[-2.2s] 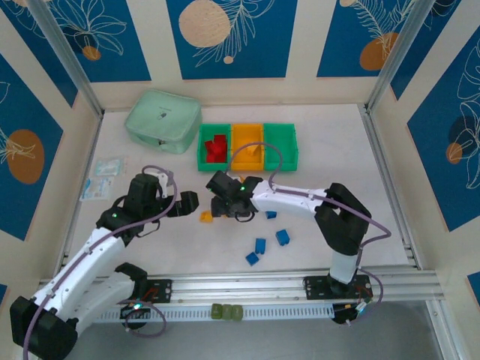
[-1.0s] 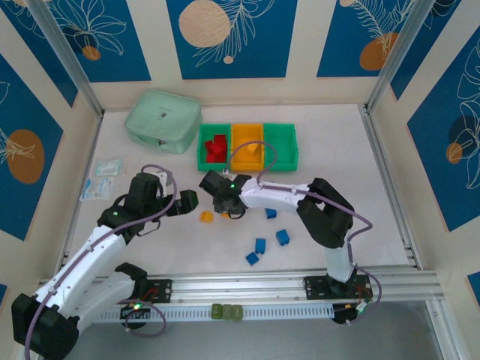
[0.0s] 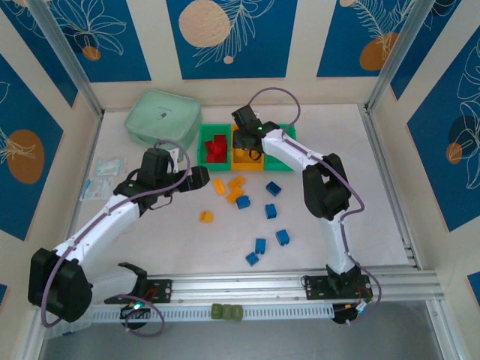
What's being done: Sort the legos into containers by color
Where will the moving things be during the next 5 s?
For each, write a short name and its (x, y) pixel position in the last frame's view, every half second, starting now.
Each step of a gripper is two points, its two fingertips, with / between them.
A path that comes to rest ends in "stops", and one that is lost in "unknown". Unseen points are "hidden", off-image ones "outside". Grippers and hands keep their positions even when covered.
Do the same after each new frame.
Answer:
long yellow lego brick: (236, 182) (236, 182) hidden hidden (237, 182) (237, 182) hidden (246, 145) hidden (246, 141) (246, 141)
robot's left gripper: (184, 180)/(206, 174) (180, 177)/(202, 172) (173, 187)/(195, 181) (174, 192)/(195, 185) (174, 193)/(195, 185) (177, 192)/(198, 185) (187, 184)/(207, 177) (191, 176)/(211, 169) (187, 177)/(207, 172) (172, 194)/(195, 188) (167, 202)/(190, 195)
robot's right gripper: (240, 141)/(254, 141) (234, 158)/(251, 157) (227, 181)/(247, 178) (230, 186)/(250, 182) (231, 184)/(248, 181) (231, 178)/(245, 175) (237, 146)/(252, 145) (239, 134)/(258, 133) (232, 158)/(253, 154) (207, 183)/(229, 177) (213, 187)/(228, 182)

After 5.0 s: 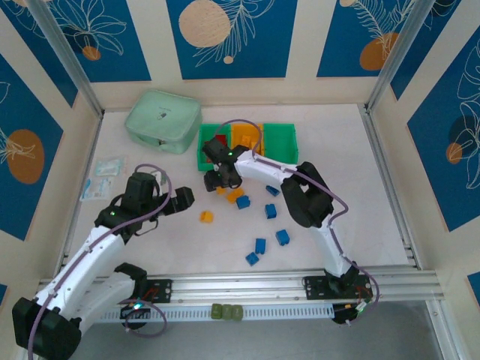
long yellow lego brick: (219, 186) (222, 180) (224, 173) (227, 166) hidden hidden hidden (243, 142) (243, 142) hidden hidden
robot's left gripper: (167, 202)/(190, 195) (167, 203)/(190, 195) (168, 201)/(191, 193) (176, 198)/(198, 190) (186, 187)/(206, 179) (188, 183)/(208, 176) (180, 189)/(201, 182) (175, 199)/(196, 191) (174, 199)/(195, 191) (176, 201)/(197, 192) (183, 188)/(204, 179)
robot's right gripper: (213, 187)/(228, 182) (215, 186)/(227, 182) (218, 186)/(225, 183) (222, 164)/(230, 162) (242, 140)/(250, 140) (240, 144)/(252, 144) (229, 175)/(245, 170) (225, 192)/(244, 185) (228, 199)/(245, 192) (231, 192)/(245, 187) (236, 152)/(251, 149)

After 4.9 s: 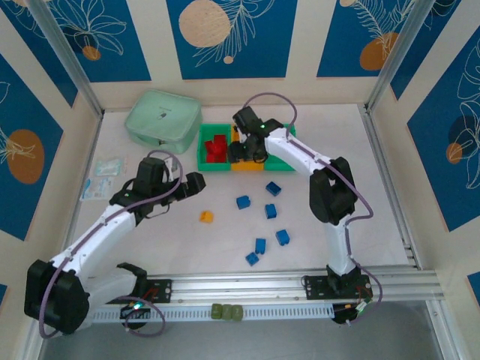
yellow lego brick: (206, 217) (206, 217) (206, 217) (206, 217) (206, 217) (206, 217) hidden hidden hidden hidden (249, 154)
robot's left gripper: (182, 191)/(203, 182) (186, 181)/(206, 173) (185, 181)/(206, 173) (175, 188)/(197, 181) (162, 206)/(186, 199) (158, 213)/(182, 204) (158, 213)/(181, 204) (158, 212)/(181, 203) (163, 204)/(186, 195) (184, 193)/(205, 186) (189, 191)/(211, 185)
robot's right gripper: (235, 159)/(250, 156) (239, 143)/(256, 141) (238, 149)/(258, 146) (221, 179)/(241, 172) (202, 206)/(222, 198) (203, 223)/(218, 212) (206, 218)/(217, 209) (208, 214)/(215, 209) (223, 178)/(230, 175) (241, 144)/(251, 143) (248, 153)/(263, 151)

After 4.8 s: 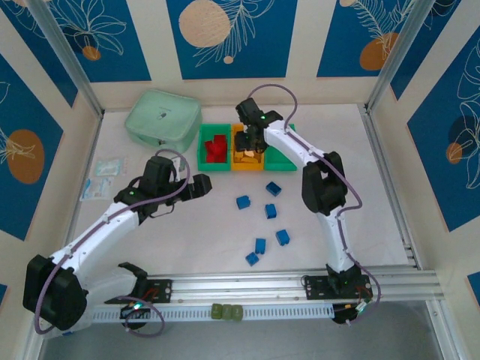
blue lego brick: (273, 189) (273, 189) (273, 189) (273, 189) (276, 190) (271, 192) (271, 181) hidden hidden hidden (275, 143)
robot's left gripper: (188, 190)/(209, 184) (194, 189)/(215, 184) (201, 193)/(222, 187) (202, 192)/(223, 187) (202, 193)/(223, 188) (202, 194)/(223, 188) (202, 193)/(223, 188) (211, 182)/(233, 178) (213, 176)/(234, 173) (206, 181)/(228, 179) (189, 192)/(213, 189)
robot's right gripper: (242, 147)/(255, 145) (256, 165)/(274, 163) (261, 187)/(281, 186) (265, 191)/(285, 188) (270, 188)/(286, 186) (266, 192)/(276, 190) (268, 184)/(275, 183) (279, 144)/(287, 144) (277, 142)/(290, 143) (263, 168)/(278, 167) (245, 198)/(262, 195)

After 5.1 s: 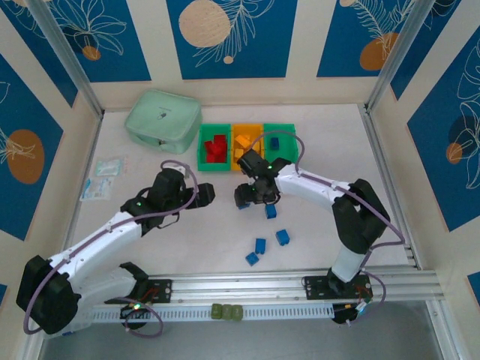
blue lego brick: (243, 202) (243, 202) (241, 203) (241, 197) hidden hidden (274, 157) (274, 157) hidden (274, 157) (274, 157)
robot's left gripper: (187, 194)/(211, 191) (183, 198)/(207, 193) (181, 199)/(206, 195) (182, 199)/(206, 195) (198, 186)/(221, 184) (209, 172)/(232, 171) (209, 173)/(233, 172) (204, 187)/(227, 185) (201, 196)/(223, 192) stops
robot's right gripper: (243, 202)/(261, 198) (237, 203)/(254, 199) (237, 203)/(249, 201) (238, 197)/(249, 195) (264, 165)/(275, 165) (274, 143)/(285, 144) (273, 146)/(288, 147) (266, 165)/(283, 165) (264, 202)/(282, 200) (264, 212)/(277, 210) (267, 211)/(275, 210)

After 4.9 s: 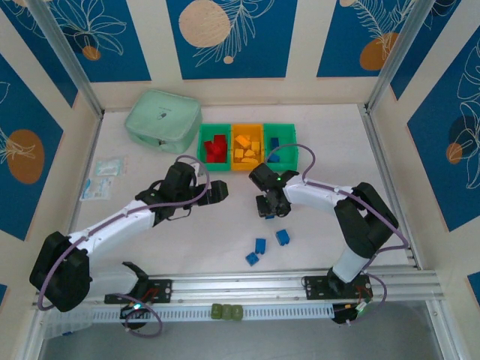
blue lego brick: (269, 212) hidden hidden (284, 145) stops
blue lego brick: (283, 237) (283, 237) (283, 237) (283, 237) (283, 237) (283, 237) (283, 237) (283, 237) (283, 234) (282, 214) (282, 177)
robot's left gripper: (204, 195)/(225, 190) (207, 191)/(228, 186) (215, 174)/(237, 171) (217, 170)/(240, 167) (218, 170)/(240, 167) (213, 180)/(235, 178) (222, 203)/(243, 205) (222, 208)/(243, 211) (224, 206)/(244, 209) (228, 199)/(249, 202) (233, 184)/(254, 186)
robot's right gripper: (267, 211)/(275, 210) (270, 189)/(278, 188) (280, 146)/(287, 146) (280, 136)/(291, 136) (274, 139)/(286, 139) (274, 165)/(289, 165) (276, 219)/(293, 218) (277, 238)/(294, 237) (279, 235)/(289, 235) (281, 213)/(290, 214) (279, 169)/(288, 170)

